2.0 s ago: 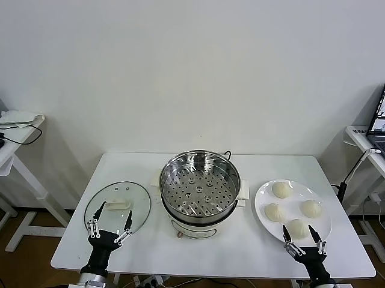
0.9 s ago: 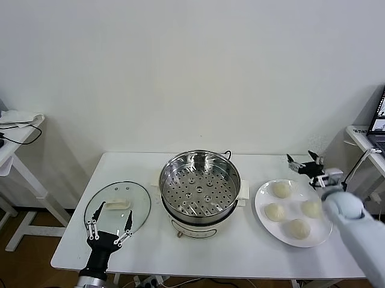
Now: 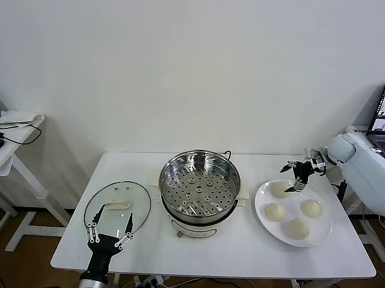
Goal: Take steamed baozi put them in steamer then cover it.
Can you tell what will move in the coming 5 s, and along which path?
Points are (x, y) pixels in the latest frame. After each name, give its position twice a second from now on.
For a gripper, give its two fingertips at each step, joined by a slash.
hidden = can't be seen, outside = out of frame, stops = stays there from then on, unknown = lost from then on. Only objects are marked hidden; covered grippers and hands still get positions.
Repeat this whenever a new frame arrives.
white baozi: (281, 190) (281, 190) (280, 190) (279, 186) (257, 159) (236, 156) (217, 164) (199, 172) stops
robot's right gripper: (287, 174)/(292, 193) (286, 178)/(291, 196) (282, 181)/(287, 196) (280, 176)/(285, 189) (248, 145)/(260, 157) (212, 154)/(228, 160) (197, 167)/(213, 169) (190, 170)/(208, 172) (197, 158)/(219, 165) (252, 157)/(264, 176) (275, 189)/(282, 210)

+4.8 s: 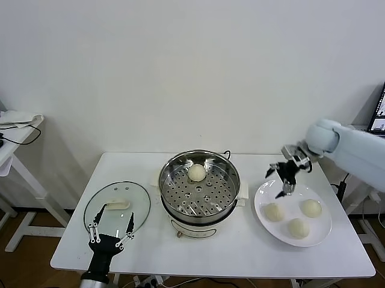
white baozi: (274, 212) (274, 212) (274, 212) (274, 203) (273, 192) (240, 176) (209, 172) (186, 185) (178, 189) stops
robot's left gripper: (105, 203)/(133, 212) (103, 205)/(132, 213) (102, 206)/(130, 214) (101, 205)/(129, 213) (104, 201)/(133, 209) (106, 196)/(134, 205) stops
robot's right gripper: (272, 182)/(280, 202) (275, 197)/(280, 217) (275, 202)/(278, 221) (275, 203)/(278, 217) (271, 181)/(276, 194) (241, 155)/(249, 169) (201, 168)/(208, 182) (182, 179)/(188, 193) (175, 177)/(184, 197) (201, 165)/(213, 186) (275, 170)/(287, 192)

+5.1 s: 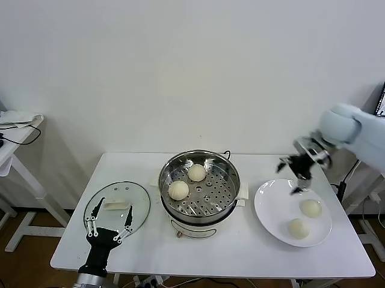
white baozi: (298, 229) (298, 229) (298, 229) (298, 221) (298, 214) (271, 185) (233, 174) (214, 184) (208, 194) (202, 205) (202, 205)
robot's right gripper: (285, 177)/(297, 199) (302, 206)/(313, 227) (298, 214)/(309, 236) (295, 217)/(304, 236) (296, 212)/(305, 230) (264, 168)/(276, 183) (218, 169)/(237, 177) (202, 193)/(221, 192) (195, 204)/(214, 200) (191, 204)/(215, 199) (210, 171)/(235, 177)

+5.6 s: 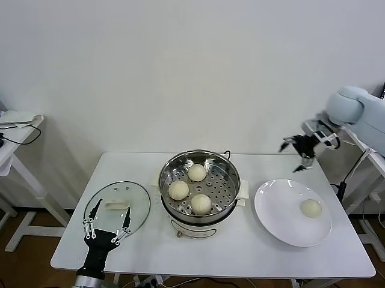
white baozi: (311, 208) (311, 208) (311, 208) (310, 208) (299, 194) (284, 174) (253, 171) (224, 176) (219, 180) (218, 184) (218, 184)
robot's left gripper: (100, 198)/(130, 206) (98, 199)/(128, 207) (99, 200)/(128, 208) (99, 200)/(128, 208) (100, 198)/(130, 206) (101, 195)/(130, 203) (100, 193)/(130, 201) (97, 192)/(127, 199) (91, 189)/(122, 196) stops
robot's right gripper: (287, 154)/(299, 174) (307, 181)/(315, 201) (309, 195)/(316, 214) (311, 198)/(316, 216) (310, 197)/(315, 212) (288, 168)/(296, 183) (243, 159)/(253, 174) (223, 169)/(232, 183) (219, 173)/(226, 187) (217, 172)/(227, 191) (213, 169)/(224, 189)

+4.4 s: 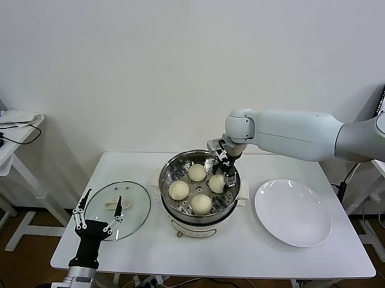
robot's left gripper: (89, 188)/(121, 195) (91, 188)/(122, 196) (92, 184)/(122, 191) (97, 181)/(123, 190) (104, 187)/(122, 199) (114, 197)/(121, 210) (113, 191)/(118, 204) (114, 187)/(117, 200) (114, 185)/(118, 198) (116, 185)/(119, 197) (119, 189)/(120, 193)
robot's right gripper: (217, 172)/(227, 190) (214, 170)/(225, 190) (203, 135)/(203, 159) (252, 104)/(232, 118) (293, 142)/(270, 144) (300, 171)/(277, 170) (301, 179)/(278, 177) (300, 181)/(277, 179) (300, 180)/(277, 178) stops

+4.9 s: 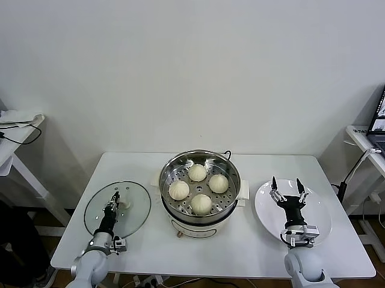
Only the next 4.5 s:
glass lid with white handle: (117, 211) (115, 210) (99, 192) (143, 181) (182, 173) (197, 180) (201, 183) stops
robot's left gripper: (118, 189)/(119, 194) (117, 189)/(118, 191) (99, 171)/(101, 173) (119, 140)/(121, 142) (179, 146)/(181, 149) (198, 154)/(199, 156) (204, 156)/(205, 159) (204, 157)/(204, 160) stops
robot's right gripper: (298, 178)/(275, 176) (297, 178)/(274, 176) (298, 178)/(275, 176) (304, 178)/(281, 175) (312, 181)/(288, 177) (311, 183)/(287, 179) stops

